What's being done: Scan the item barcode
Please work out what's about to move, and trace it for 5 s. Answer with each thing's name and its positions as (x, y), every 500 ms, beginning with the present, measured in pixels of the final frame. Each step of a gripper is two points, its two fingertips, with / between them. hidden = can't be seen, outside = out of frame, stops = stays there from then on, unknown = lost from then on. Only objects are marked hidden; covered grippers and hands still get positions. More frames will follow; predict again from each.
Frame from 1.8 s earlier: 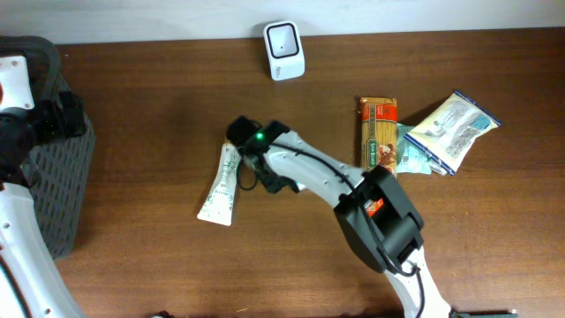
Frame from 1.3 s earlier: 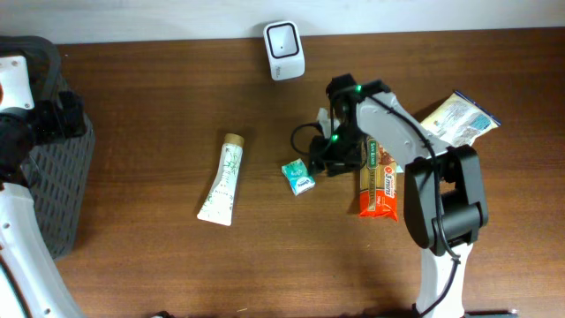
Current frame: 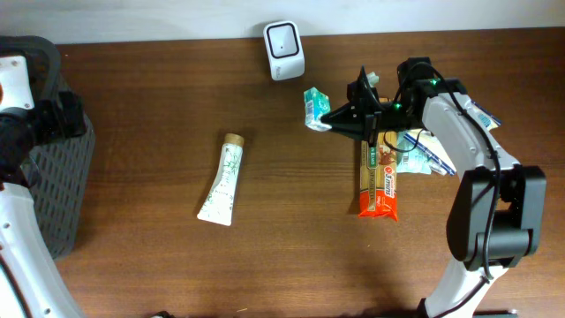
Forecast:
small teal tissue pack: (317, 109) (314, 97) (311, 124) (299, 36) (314, 43) (338, 81) (373, 125) (396, 148) stops
robot's right gripper: (323, 122)/(323, 122) (320, 109)/(320, 110) (312, 142)/(312, 142) (306, 12)/(306, 12) (291, 40)/(291, 40) (293, 46)/(294, 46) (386, 129)/(386, 129) (318, 122)/(343, 124) (229, 174)/(240, 172) (222, 164)/(241, 160) (229, 176)/(233, 176)

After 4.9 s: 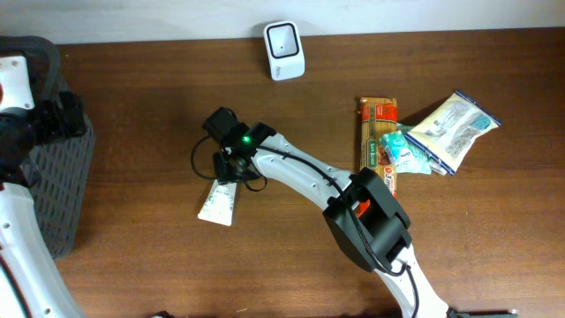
white tube with gold cap: (223, 181) (225, 188) (238, 196) (241, 198) (243, 194) (248, 189) (258, 159) (269, 117) (305, 79) (321, 55) (312, 47)
robot's right gripper: (220, 176)/(237, 173) (226, 181)/(226, 181) (239, 190)/(251, 190) (252, 169)/(277, 160) (242, 210)/(265, 197) (246, 199)/(250, 198) (260, 179)/(260, 179) (271, 126)/(271, 126) (304, 85)/(304, 85) (300, 103)/(300, 103) (316, 45)/(316, 45)

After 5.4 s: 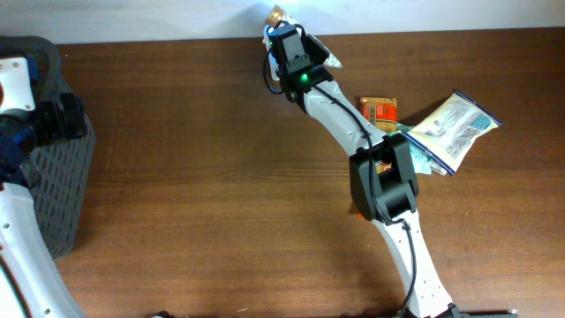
white tube with gold cap: (305, 40) (305, 44) (309, 76) (325, 130) (348, 167) stops
robot's right gripper: (312, 46)/(312, 45) (311, 48)/(312, 48) (312, 68)/(313, 67) (321, 146)/(322, 146) (347, 169)/(361, 169) (310, 120)/(350, 111) (306, 133)/(357, 118) (354, 78)/(413, 57) (391, 136)/(443, 122) (381, 197)/(425, 186) (386, 197)/(430, 187)

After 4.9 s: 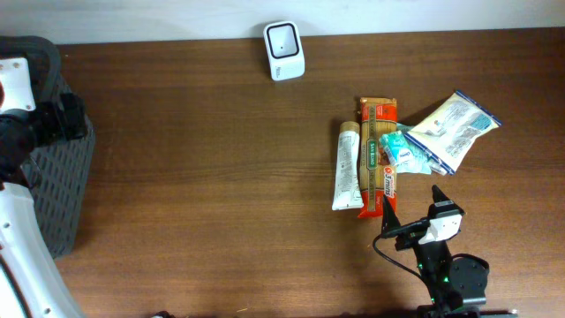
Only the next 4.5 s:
robot's left gripper: (24, 110)/(81, 102) (24, 110)/(81, 102) (44, 96)/(104, 95) (100, 119)/(162, 128) (122, 182)/(178, 186) (130, 197)/(182, 199) stops

